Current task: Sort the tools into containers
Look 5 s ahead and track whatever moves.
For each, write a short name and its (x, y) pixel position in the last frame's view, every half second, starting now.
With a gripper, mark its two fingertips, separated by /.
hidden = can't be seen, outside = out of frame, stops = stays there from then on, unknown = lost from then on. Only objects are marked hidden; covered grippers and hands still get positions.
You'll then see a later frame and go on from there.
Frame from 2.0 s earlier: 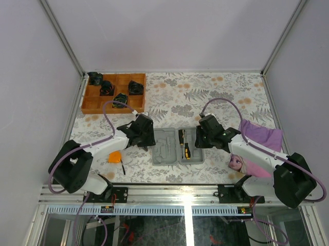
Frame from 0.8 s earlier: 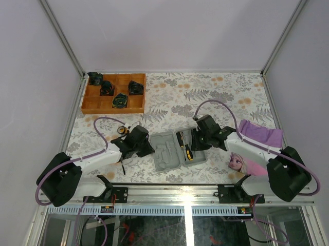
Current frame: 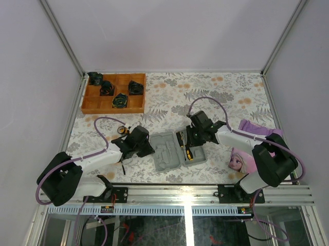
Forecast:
black and yellow screwdriver: (188, 149) (188, 149) (188, 149) (188, 149) (188, 148) (188, 148) (188, 150) (189, 153) (191, 156) stops
robot's right gripper: (188, 146)/(190, 145) (186, 146)/(189, 146) (187, 146)/(188, 146) (187, 147)/(188, 147) (187, 149)/(188, 149) (187, 149)/(188, 149) (187, 149)/(188, 149) (188, 153)/(189, 152) (191, 155)/(192, 155) (188, 156)/(189, 156) (187, 156)/(190, 156)

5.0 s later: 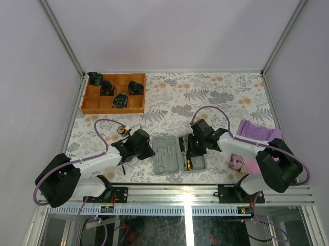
robot's left gripper: (154, 153)/(154, 153) (154, 154)/(155, 153) (156, 155)/(157, 155) (157, 155)/(157, 155) (157, 156)/(157, 155) (157, 156)/(157, 155) (158, 154)/(158, 154) (158, 154)/(158, 154) (158, 153)/(159, 153) (154, 146)/(160, 143) (132, 136)/(140, 132)
robot's right gripper: (187, 156)/(189, 156) (188, 149)/(193, 149) (191, 149)/(193, 149) (192, 151)/(193, 151) (191, 151)/(192, 151) (191, 151)/(191, 151) (192, 152)/(192, 152) (192, 152)/(192, 152) (193, 139)/(197, 138) (202, 142)/(209, 141) (203, 143)/(212, 142)

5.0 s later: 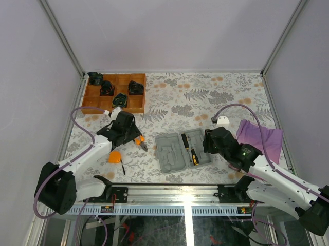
orange-handled pliers: (138, 139) (138, 139) (138, 139) (141, 139) (147, 136) (163, 140) (171, 141) (173, 137) stops
robot's left gripper: (131, 136)/(138, 132) (127, 139)/(134, 135) (130, 138)/(136, 135) (133, 136)/(134, 135) (144, 132)/(145, 132) (164, 136)/(165, 136) (167, 136)/(168, 136) (168, 134)/(169, 133) (158, 119)/(166, 118) (144, 119)/(154, 119) (155, 131)/(164, 135)
robot's right gripper: (203, 143)/(212, 142) (204, 145)/(212, 144) (204, 146)/(212, 145) (204, 145)/(212, 144) (195, 141)/(203, 140) (175, 141)/(183, 140) (169, 144)/(176, 144) (167, 147)/(170, 147) (176, 135)/(178, 133) (177, 135)/(178, 131) (173, 132)/(172, 129)

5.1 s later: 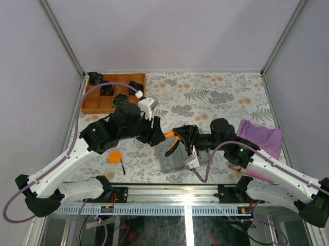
orange-handled pliers: (175, 139) (175, 139) (173, 138) (158, 125) (148, 115) (149, 112) (151, 111) (153, 115) (160, 123) (165, 128) (175, 131)
robot's left gripper: (157, 134)/(165, 138) (162, 141)/(166, 144) (161, 142)/(162, 142) (147, 132)/(148, 132) (140, 123)/(141, 123) (143, 121)/(145, 121) (147, 119)/(149, 119) (146, 121)/(147, 121) (157, 133)/(158, 133) (159, 134)/(161, 134) (157, 133)/(165, 134)
robot's right gripper: (174, 133)/(172, 130) (174, 134)/(173, 131) (173, 134)/(170, 128) (179, 134)/(179, 122) (179, 112)/(186, 107) (168, 108)/(171, 108) (157, 116)/(158, 116) (170, 111)/(178, 111) (164, 114)/(174, 115) (164, 116)/(170, 117) (171, 119)/(172, 119)

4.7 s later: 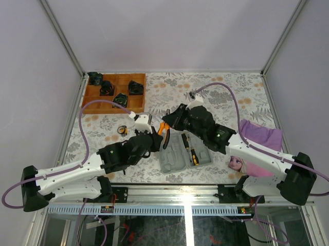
grey plastic tool case: (183, 151) (183, 151) (183, 151) (183, 151) (181, 150) (174, 148) stops
orange-handled pliers: (165, 129) (184, 133) (200, 137) (203, 142) (204, 142) (200, 145) (195, 140) (192, 144) (192, 145) stops
black and yellow screwdriver: (193, 153) (193, 153) (193, 153) (193, 153) (191, 153) (184, 150) stops
black-handled screwdriver: (187, 145) (187, 145) (187, 145) (186, 145) (185, 145) (178, 142) stops
robot's left gripper: (160, 136)/(162, 137) (156, 133)/(165, 134) (147, 146)/(156, 143) (153, 153)/(159, 151) (156, 151)/(157, 151) (147, 147)/(148, 147) stops
robot's right gripper: (165, 118)/(165, 118) (182, 117)/(183, 117) (199, 124)/(200, 124) (201, 130)/(202, 130) (202, 130)/(203, 130) (197, 134)/(198, 134) (191, 129)/(192, 129) (190, 135)/(190, 135) (188, 134)/(190, 135) (190, 135)/(195, 135) (195, 134)/(199, 134)

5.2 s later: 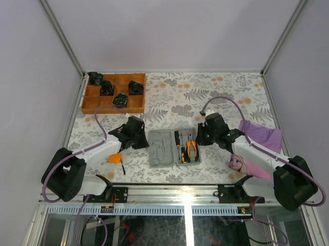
grey plastic tool case: (174, 148) (174, 148) (174, 148) (174, 148) (174, 148) (174, 148) (174, 148) (175, 148) (180, 148) stops
orange-handled pliers: (192, 147) (192, 147) (192, 147) (192, 147) (192, 147) (192, 147) (192, 148) (192, 148) (198, 148) stops
black and yellow screwdriver: (183, 151) (183, 151) (183, 151) (183, 151) (183, 151) (183, 151) (183, 151) (183, 150) (190, 150) stops
black-handled screwdriver: (177, 142) (177, 142) (177, 142) (177, 142) (177, 142) (177, 142) (177, 142) (178, 142) (184, 142) stops
robot's left gripper: (148, 145)/(148, 145) (148, 145)/(148, 145) (148, 145)/(148, 145) (148, 145)/(148, 145) (148, 145)/(148, 145) (148, 145)/(148, 145) (148, 145)/(148, 145) (148, 145)/(148, 145) (154, 146)/(155, 146) (143, 137)/(151, 134) (113, 131)/(124, 124)
robot's right gripper: (196, 141)/(198, 140) (195, 146)/(197, 145) (193, 146)/(193, 146) (193, 145)/(194, 145) (195, 147)/(198, 146) (195, 146)/(195, 146) (195, 148)/(195, 148) (192, 142)/(195, 141) (199, 138)/(206, 137) (199, 139)/(208, 137) (198, 142)/(207, 139)

